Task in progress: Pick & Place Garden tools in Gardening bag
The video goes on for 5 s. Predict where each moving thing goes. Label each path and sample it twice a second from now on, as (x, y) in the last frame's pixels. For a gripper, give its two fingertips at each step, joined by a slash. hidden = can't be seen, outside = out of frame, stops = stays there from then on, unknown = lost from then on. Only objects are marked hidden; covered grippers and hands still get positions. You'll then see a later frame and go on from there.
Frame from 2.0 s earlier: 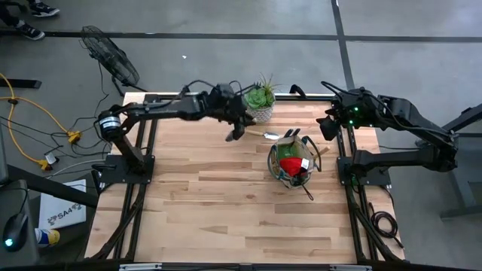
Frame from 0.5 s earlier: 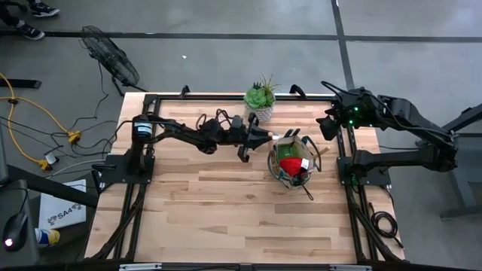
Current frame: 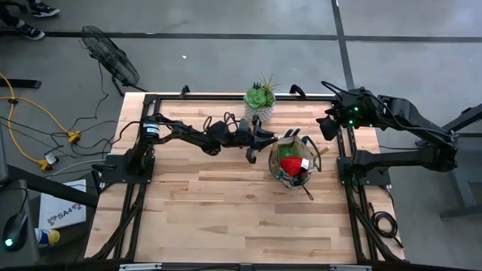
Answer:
robot's left gripper: (278, 136)/(277, 139) (279, 135)/(279, 138) (279, 136)/(279, 139) (279, 135)/(279, 141) (278, 136)/(277, 140) (271, 138)/(271, 138) (261, 147)/(261, 147) (265, 149)/(265, 149) (264, 155)/(264, 155) (272, 153)/(272, 153) (268, 155)/(268, 155)

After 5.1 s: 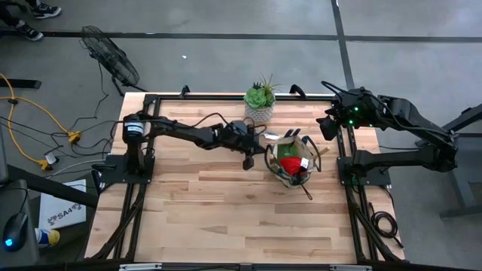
robot's left gripper: (267, 152)/(267, 152) (264, 144)/(264, 144) (250, 141)/(249, 145) (244, 128)/(243, 138) (245, 127)/(245, 136) stops

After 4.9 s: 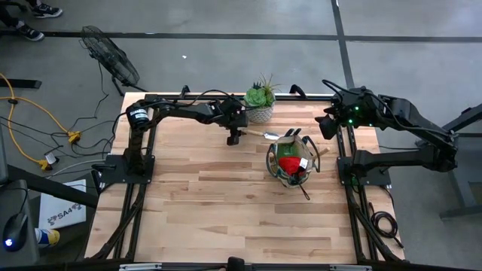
robot's left gripper: (246, 127)/(246, 134) (246, 127)/(246, 133) (245, 127)/(244, 133) (244, 128)/(243, 134) (244, 127)/(244, 134) (245, 128)/(245, 132) (244, 130)/(244, 131) (234, 135)/(234, 135) (230, 133)/(230, 133) (229, 129)/(229, 129) (228, 127)/(228, 127)
robot's right gripper: (315, 119)/(323, 112) (315, 119)/(322, 112) (315, 119)/(322, 112) (315, 119)/(322, 112) (315, 119)/(322, 112) (315, 119)/(322, 112) (315, 119)/(322, 112) (315, 119)/(322, 112) (315, 119)/(322, 112) (309, 112)/(316, 104) (281, 106)/(288, 97)

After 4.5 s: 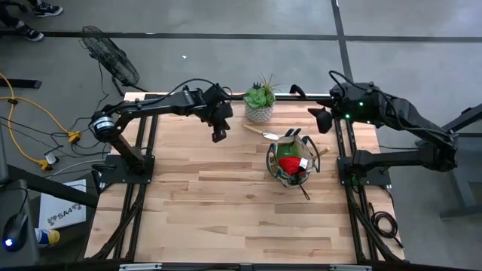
robot's right gripper: (309, 112)/(316, 104) (281, 106)/(288, 97) (264, 110)/(272, 104) (274, 117)/(284, 115) (279, 122)/(289, 121) (275, 131)/(283, 126) (270, 140)/(273, 131) (266, 141)/(269, 132) (267, 140)/(270, 131) (265, 139)/(269, 130) (261, 135)/(268, 130)

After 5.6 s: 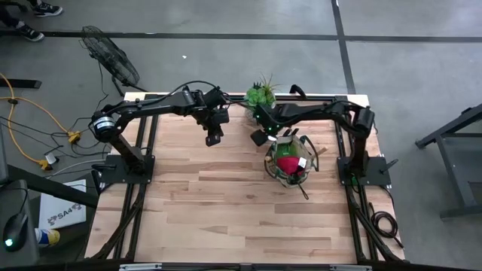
small wooden-handled trowel: (261, 132) (261, 132) (261, 132) (261, 132) (261, 132) (255, 129) (253, 126) (254, 124) stops
robot's left gripper: (222, 135)/(222, 135) (222, 135)/(222, 135) (222, 135)/(222, 135) (222, 135)/(222, 135) (222, 136)/(222, 136) (222, 132)/(222, 132) (227, 111)/(227, 111) (235, 100)/(235, 111) (240, 108)/(240, 119) (242, 107)/(241, 118) (245, 116)/(245, 120)
robot's right gripper: (260, 137)/(267, 132) (260, 136)/(265, 128) (259, 140)/(262, 132) (260, 138)/(261, 136) (259, 141)/(260, 140) (255, 139)/(255, 138) (256, 124)/(256, 122) (259, 122)/(259, 121) (256, 125)/(256, 123) stops

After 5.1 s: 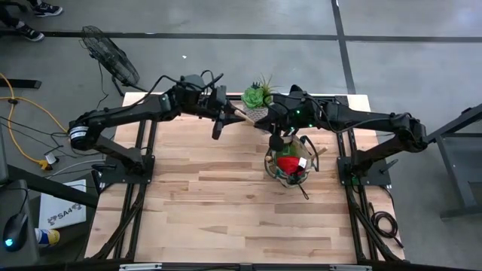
small wooden-handled trowel: (253, 122) (250, 126) (250, 139) (261, 158) (266, 163) (269, 164) (272, 164) (274, 166) (274, 168) (273, 162) (273, 157)
gardening bag with green handles: (289, 161) (289, 161) (289, 161) (289, 161) (290, 161) (291, 161) (291, 161) (291, 160) (291, 157) (290, 152) (288, 146)
robot's left gripper: (245, 116)/(245, 119) (244, 117)/(244, 121) (246, 131)/(246, 134) (258, 150)/(258, 154) (261, 159)/(261, 162) (266, 158)/(266, 161) (266, 159)/(267, 162) (271, 164)/(272, 167) (272, 161)/(273, 164) (271, 156)/(272, 160) (270, 151)/(272, 155)
robot's right gripper: (255, 126)/(255, 124) (259, 128)/(259, 127) (288, 110)/(288, 110) (304, 93)/(304, 93) (311, 93)/(311, 93) (306, 101)/(307, 101) (317, 100)/(317, 100) (321, 103)/(321, 103) (321, 104)/(321, 104) stops

